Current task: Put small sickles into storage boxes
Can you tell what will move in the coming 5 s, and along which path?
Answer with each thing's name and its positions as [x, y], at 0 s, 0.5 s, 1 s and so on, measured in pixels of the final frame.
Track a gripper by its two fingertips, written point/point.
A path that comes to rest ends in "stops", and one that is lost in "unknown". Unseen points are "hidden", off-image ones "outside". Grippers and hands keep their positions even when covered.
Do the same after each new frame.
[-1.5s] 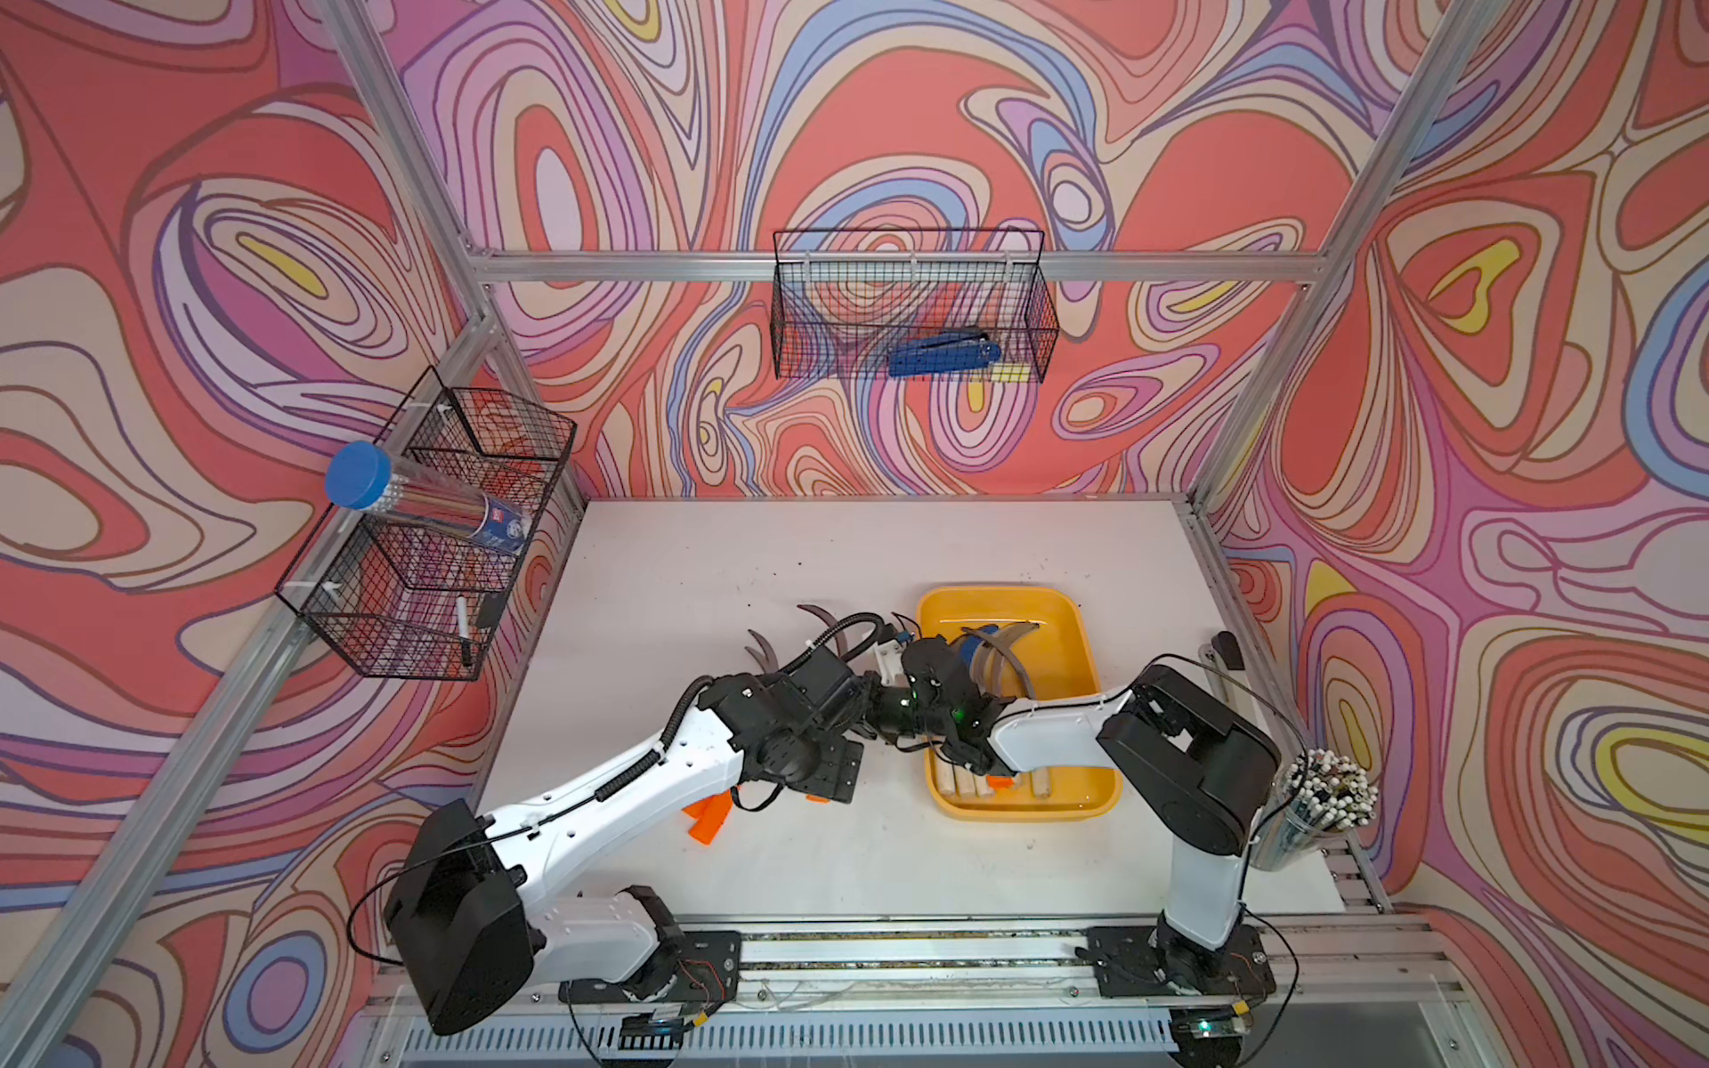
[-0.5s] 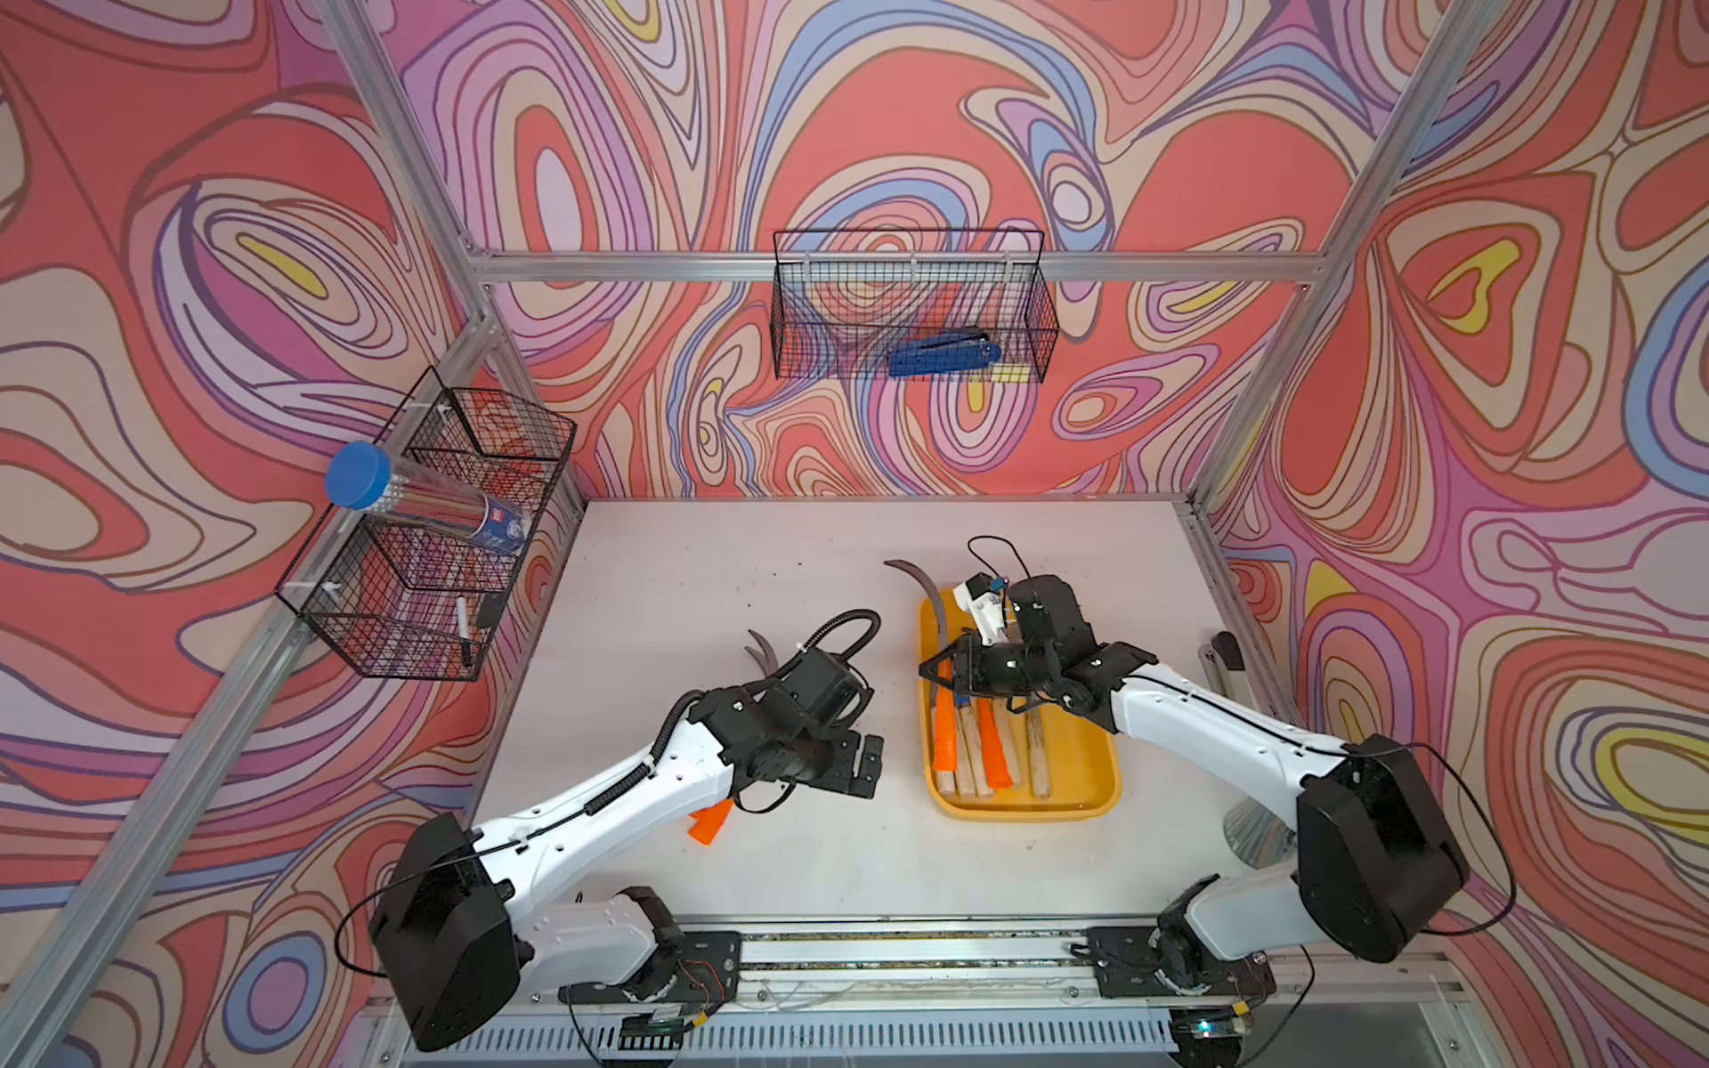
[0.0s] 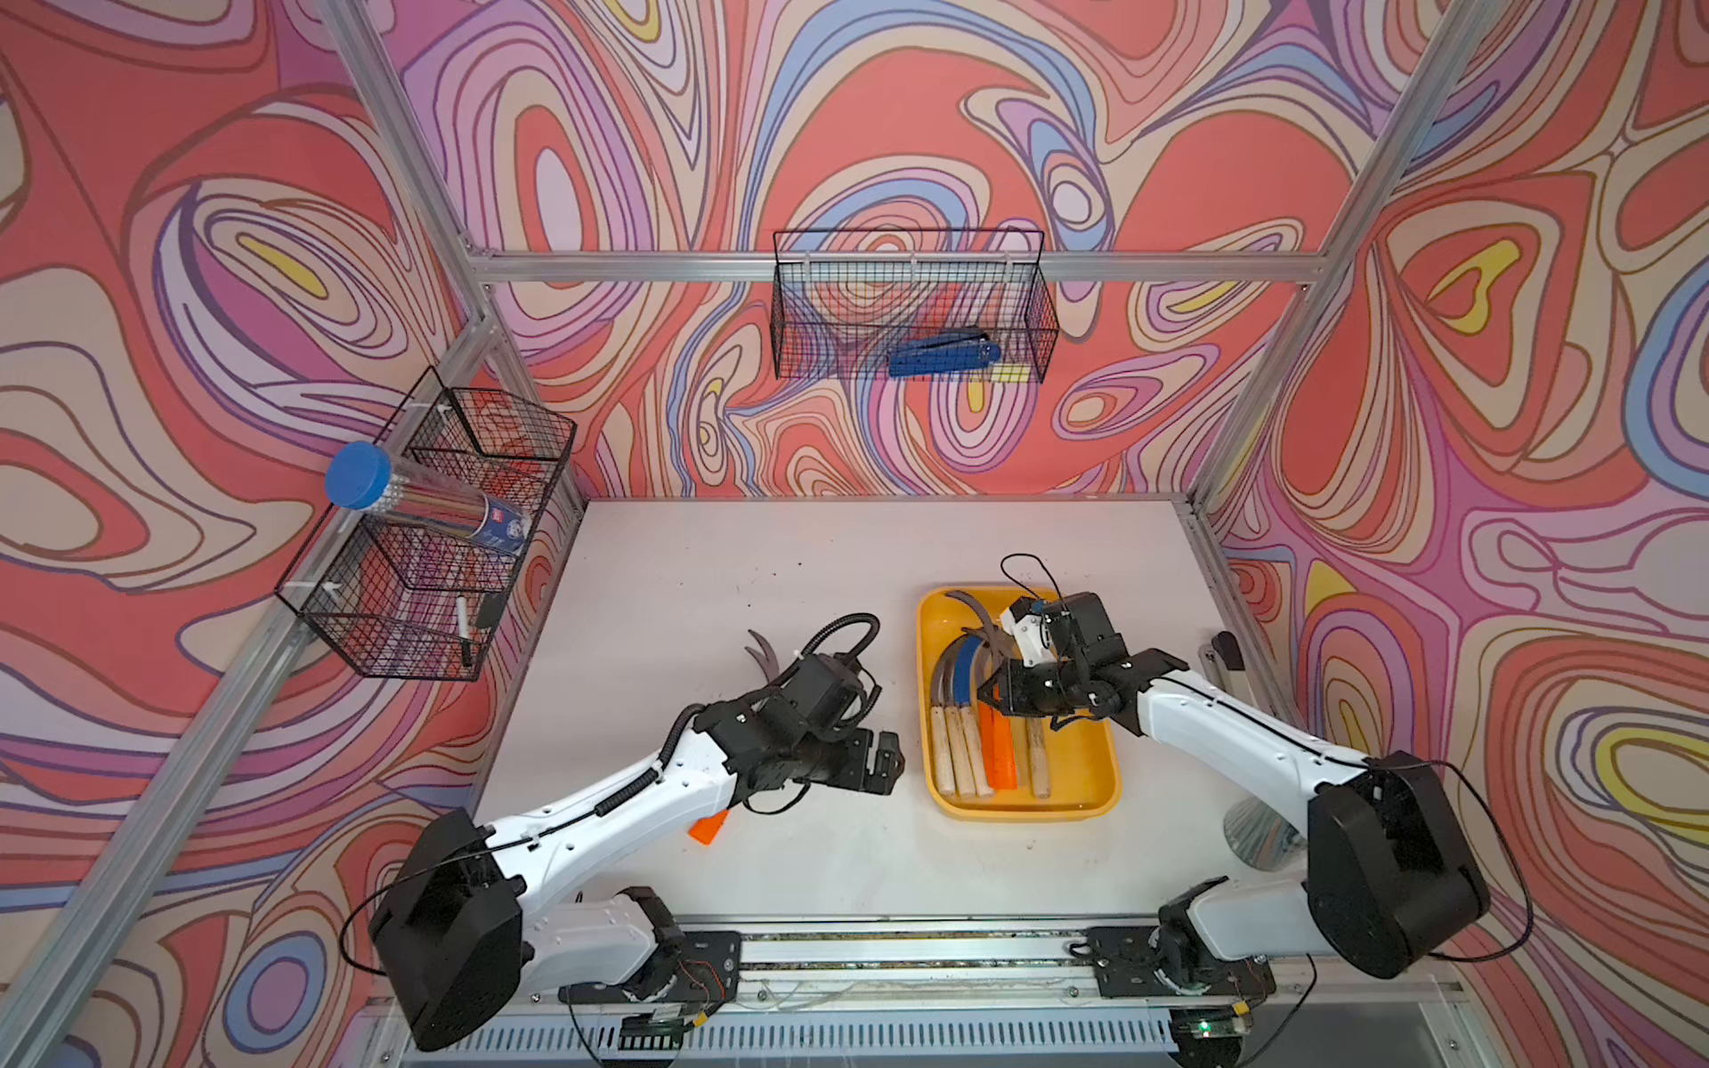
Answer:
orange-handled sickle: [993, 694] [1005, 703] [1016, 711] stops
orange-handled sickle: [748, 753] [748, 753] [748, 753] [748, 753] [748, 753] [749, 753] [756, 754] [774, 759] [792, 764] [794, 764] [809, 760]
robot's left gripper: [838, 756]/[902, 766] [863, 749]/[923, 758] [860, 748]/[920, 760] [811, 736]/[878, 753] [752, 723]/[822, 730] [732, 758]/[800, 759] [741, 766]/[807, 763] [785, 768]/[848, 773] [790, 788]/[852, 796] [786, 808]/[837, 814] [802, 814]/[813, 816]
robot's right gripper: [978, 694]/[987, 695] [1007, 704]/[1016, 705] [1002, 716]/[1029, 718] [989, 699]/[1047, 703] [981, 688]/[1038, 695] [951, 705]/[1006, 709] [935, 710]/[990, 712] [937, 706]/[992, 708] [942, 712]/[997, 714] [950, 727]/[1004, 729] [948, 729]/[1001, 731]

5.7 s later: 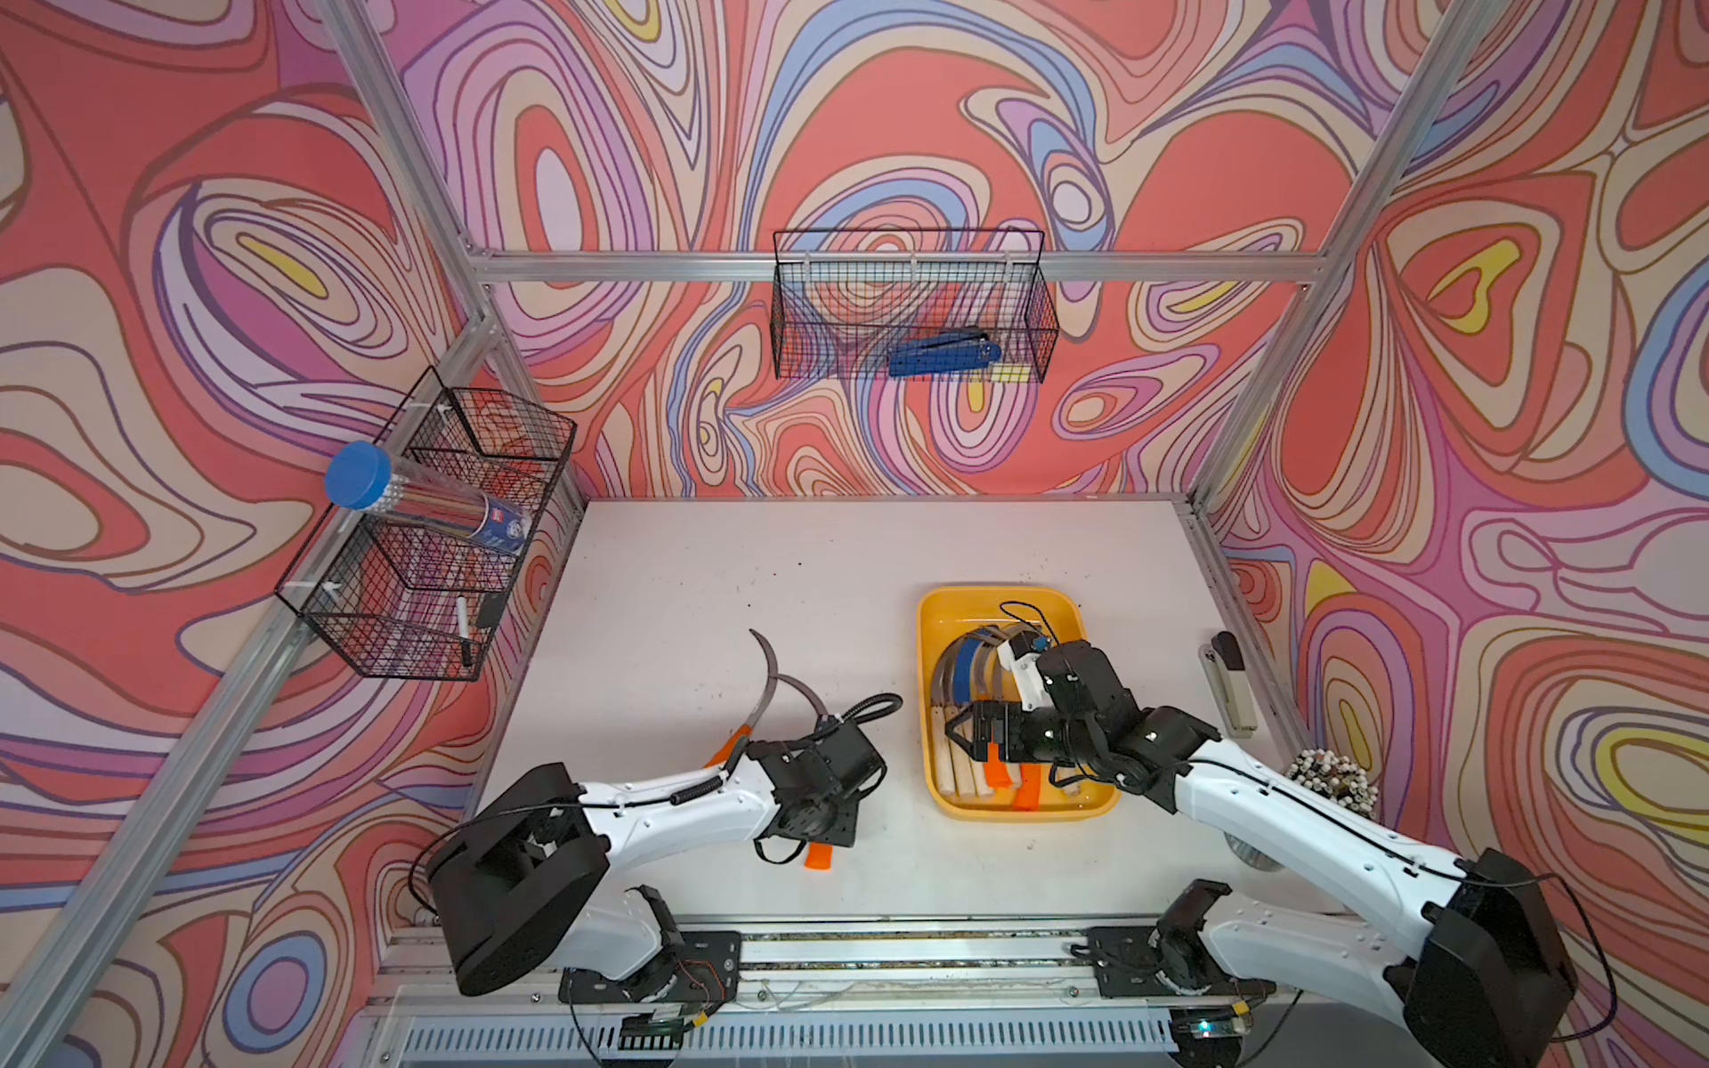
robot's left gripper: [811, 822]/[846, 827] [792, 844]/[832, 854] [808, 850]/[829, 855] [798, 854]/[818, 859] [789, 856]/[809, 861] [794, 844]/[817, 850] [790, 823]/[825, 833] [800, 818]/[833, 829] [813, 815]/[828, 820] [810, 805]/[825, 809] [792, 820]/[827, 830]

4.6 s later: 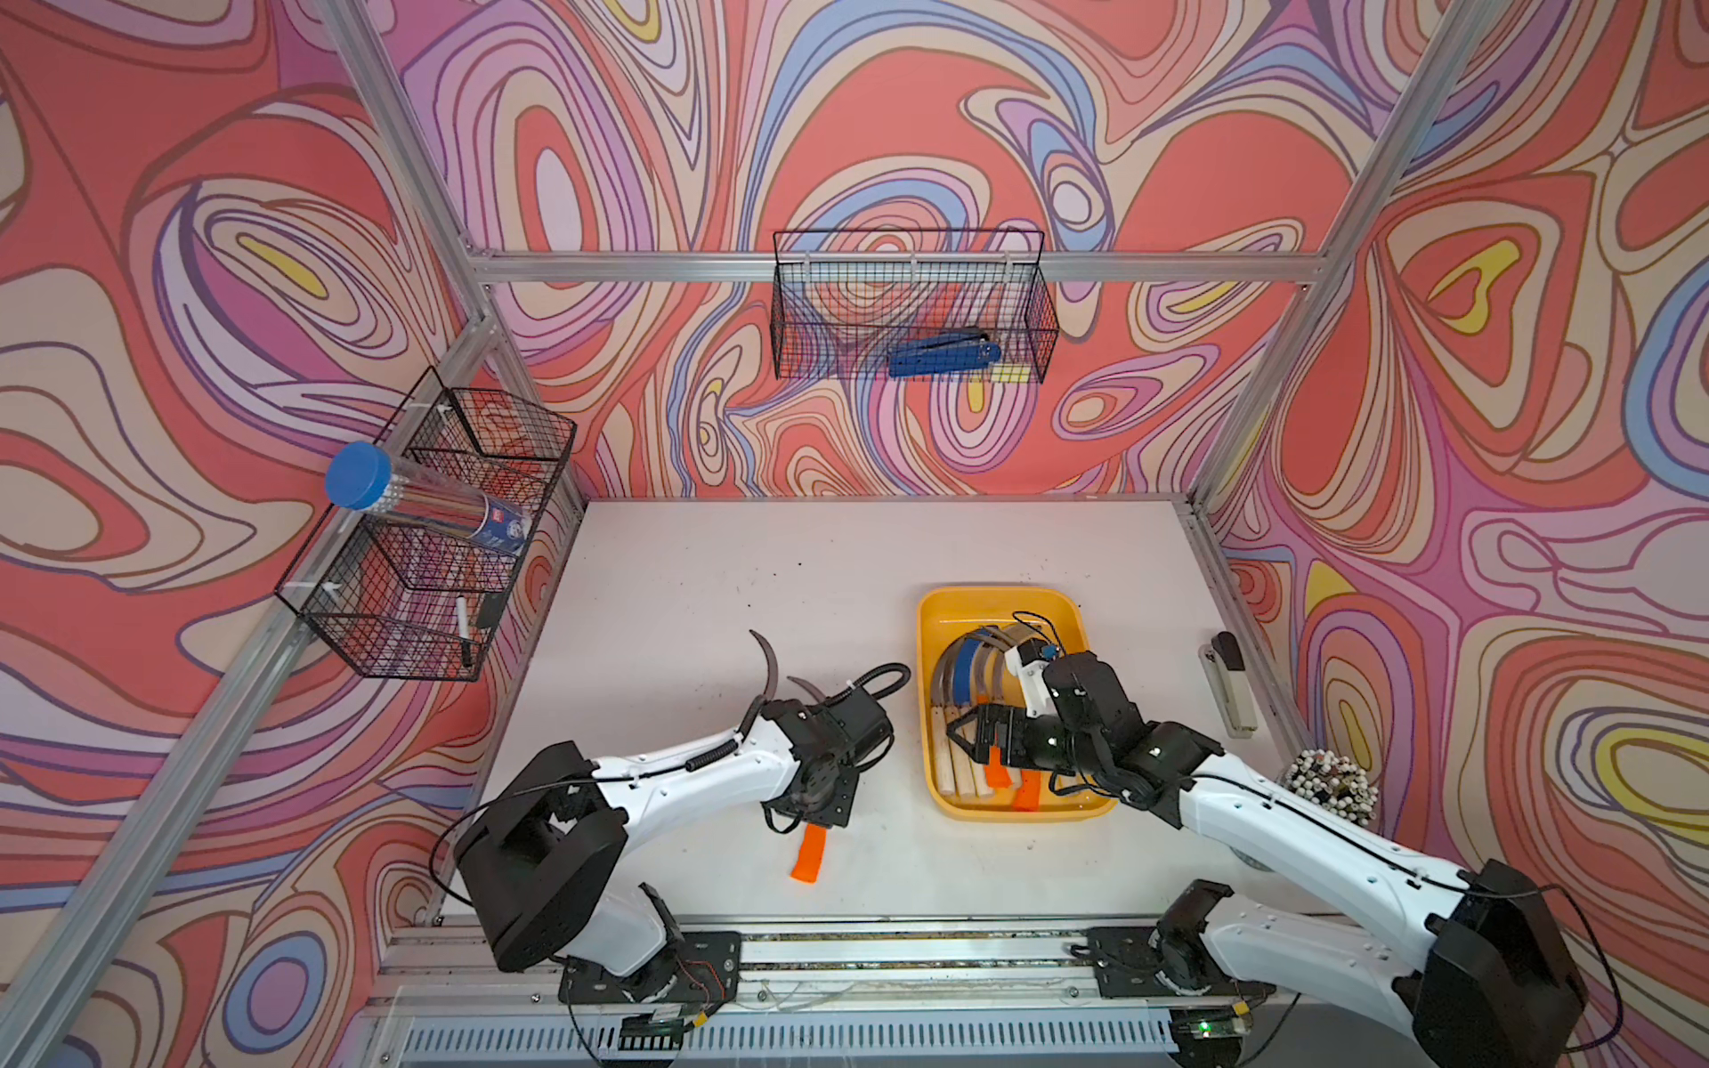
orange-handled sickle: [820, 780] [820, 780] [823, 780] [823, 780] [834, 763] [849, 741] [864, 720] [883, 698] [886, 697] [894, 694] [934, 696]
robot's left gripper: [809, 804]/[825, 809] [788, 827]/[825, 837] [792, 849]/[819, 858] [801, 849]/[820, 855] [810, 838]/[830, 844] [831, 811]/[851, 817] [847, 793]/[866, 798] [863, 771]/[882, 776] [867, 769]/[886, 774] [830, 758]/[897, 777] [812, 754]/[881, 775]
robot's right gripper: [948, 729]/[999, 736] [948, 729]/[999, 736] [946, 733]/[997, 740] [946, 733]/[997, 740] [946, 733]/[997, 740] [942, 723]/[990, 733] [929, 705]/[970, 721] [895, 687]/[933, 704] [862, 692]/[879, 701] [856, 697]/[861, 699] [912, 682]/[919, 683]

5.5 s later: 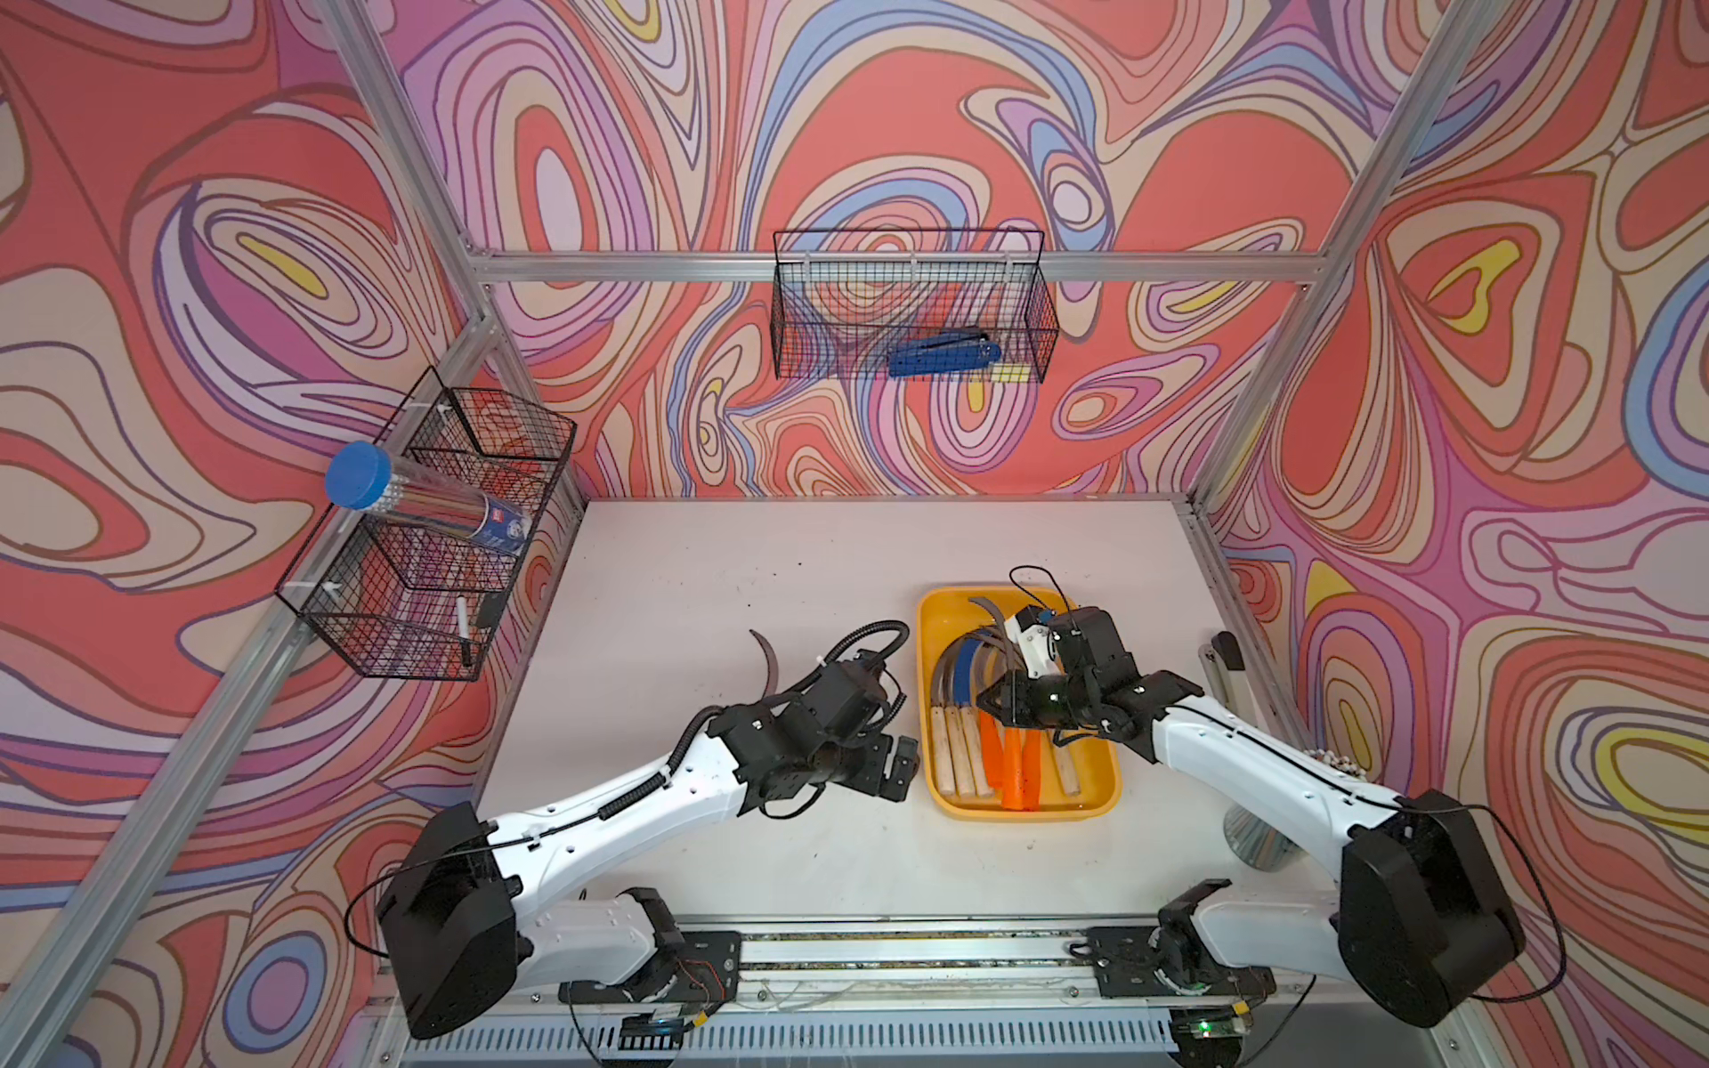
orange-handled sickle: [740, 732] [740, 732] [740, 732] [740, 732] [740, 732] [740, 732] [748, 734] [770, 750] [774, 755] [794, 751] [796, 757]
robot's left gripper: [851, 745]/[916, 765] [861, 745]/[924, 767] [852, 742]/[916, 764] [804, 723]/[872, 742] [722, 732]/[789, 720] [711, 744]/[772, 722] [741, 749]/[801, 734] [765, 783]/[827, 788] [780, 807]/[820, 810] [790, 809]/[804, 810] [787, 816]/[799, 817]
robot's right gripper: [977, 701]/[985, 702] [993, 710]/[1000, 712] [994, 705]/[1025, 709] [995, 675]/[1052, 683] [987, 683]/[1041, 694] stops

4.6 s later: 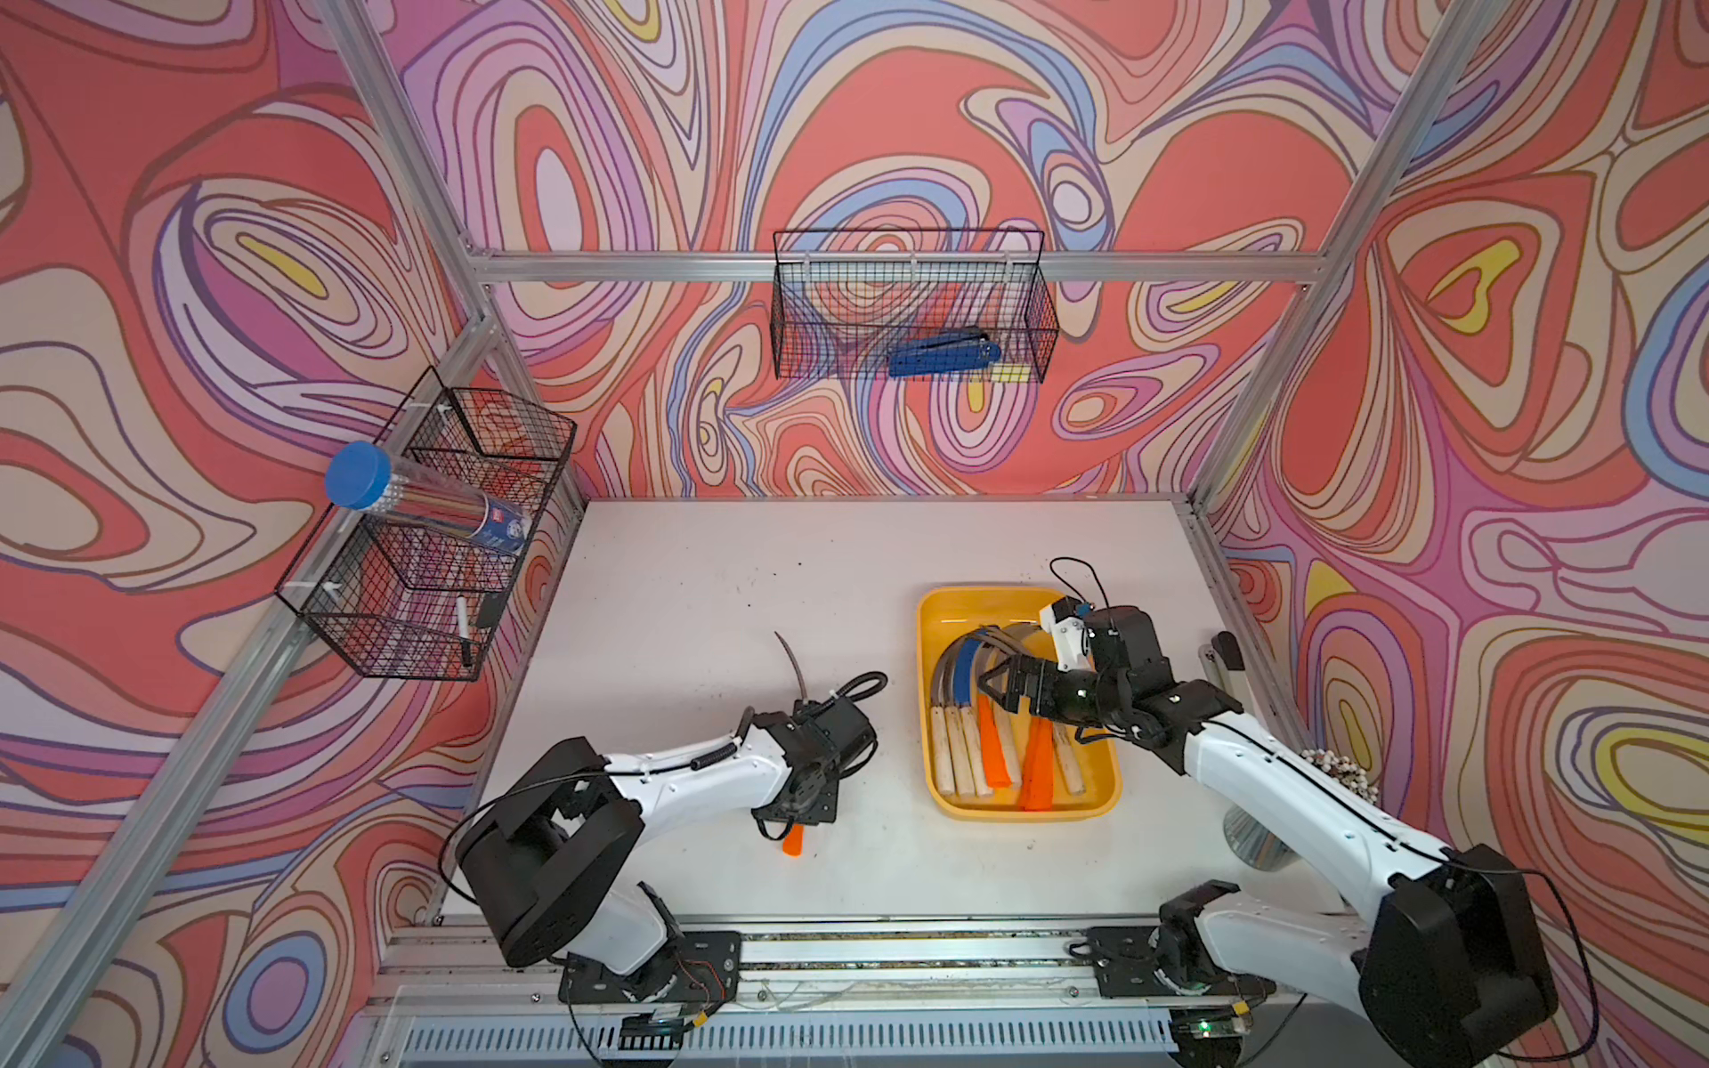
orange-handled sickle: [798, 750] [796, 758] [831, 738] [867, 717] [903, 697] [968, 678] [996, 678] [997, 677] [1001, 684] [1023, 701] [1047, 716]
robot's left gripper: [790, 808]/[804, 810] [786, 817]/[799, 818] [784, 813]/[796, 815] [821, 782]/[834, 784] [902, 755]/[913, 755] [981, 728]/[990, 726] [1007, 723]/[1013, 720] [962, 729]/[992, 725] [845, 719]/[906, 720] [793, 729]/[857, 728] [772, 726]/[838, 725]
robot's right gripper: [981, 681]/[1030, 693] [980, 681]/[1028, 694] [979, 680]/[1026, 694] [975, 677]/[1020, 693] [977, 677]/[1022, 694] [977, 674]/[1013, 691] [986, 675]/[993, 680] [985, 668]/[992, 671] [991, 683]/[999, 686] [1012, 702]/[1021, 706] [998, 686]/[1053, 701]

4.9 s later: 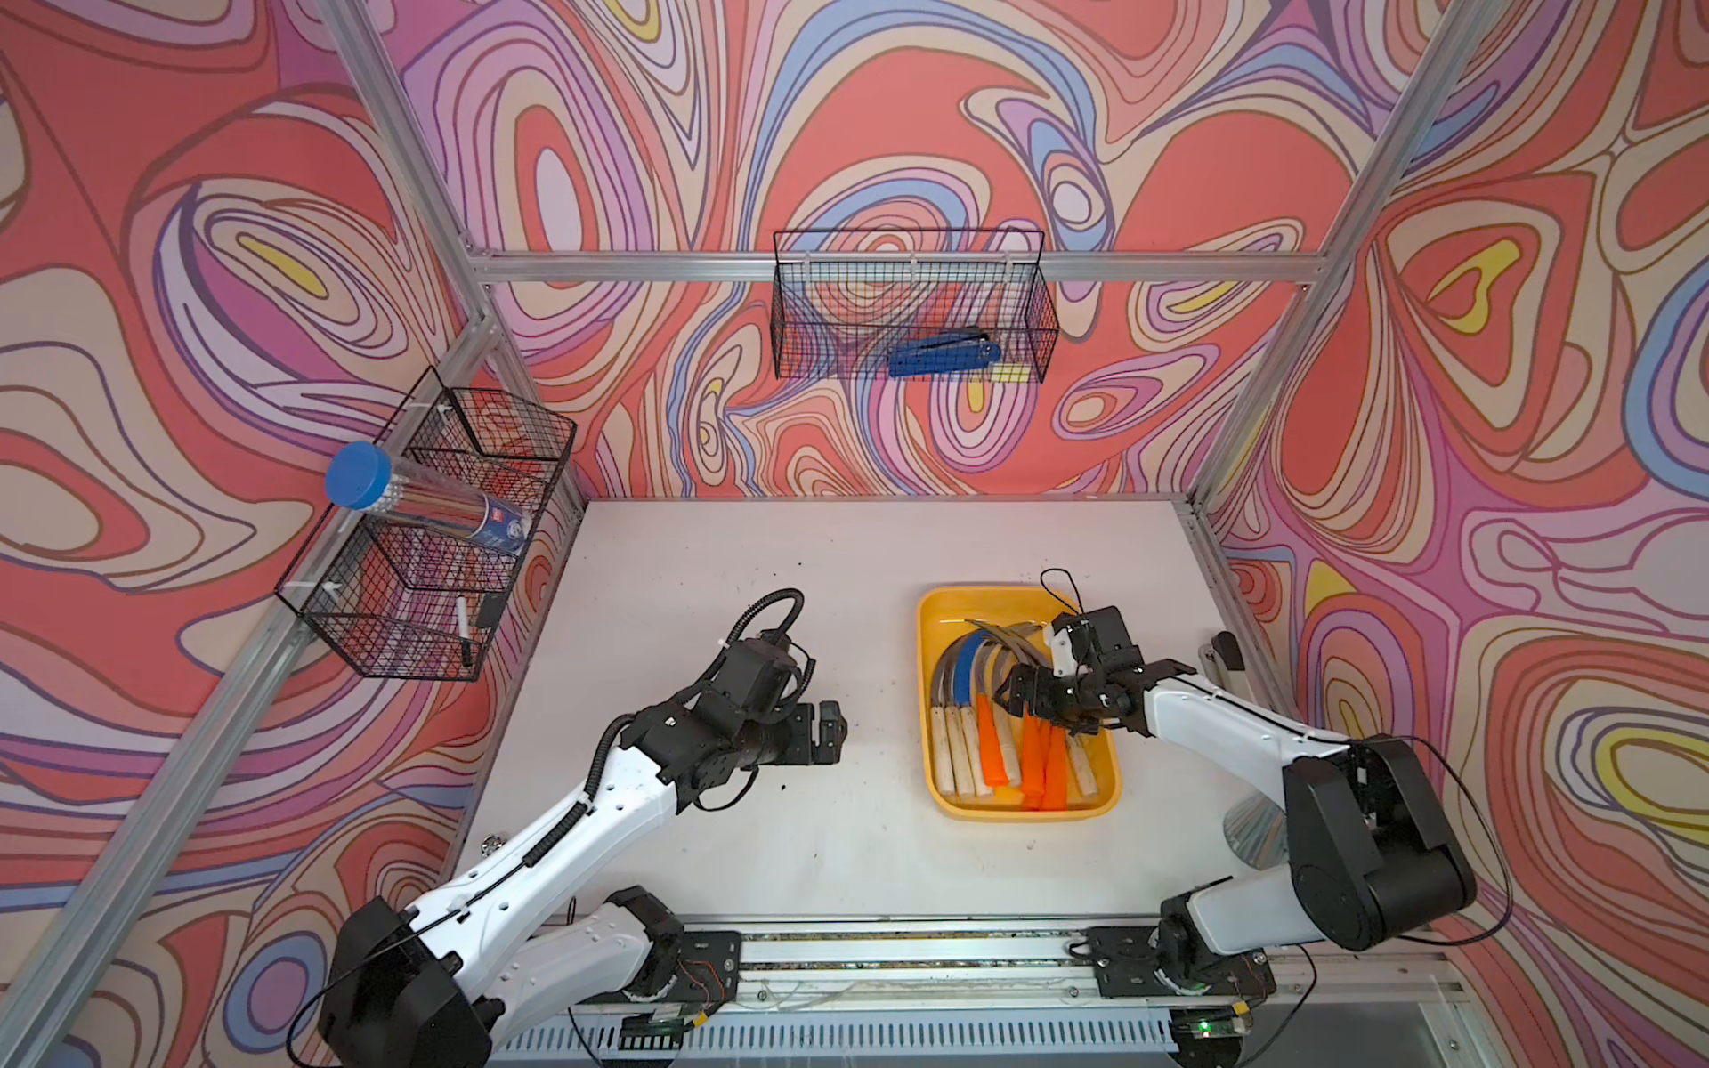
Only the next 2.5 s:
robot's left gripper: [778, 729]/[844, 729] [725, 693]/[795, 688] [646, 630]/[720, 617] [655, 653]/[722, 654] stops
robot's right gripper: [997, 697]/[1047, 711] [1014, 638]/[1074, 651] [1062, 624]/[1124, 631] [1090, 608]/[1153, 620] [1078, 612]/[1140, 618] [1075, 612]/[1136, 615]

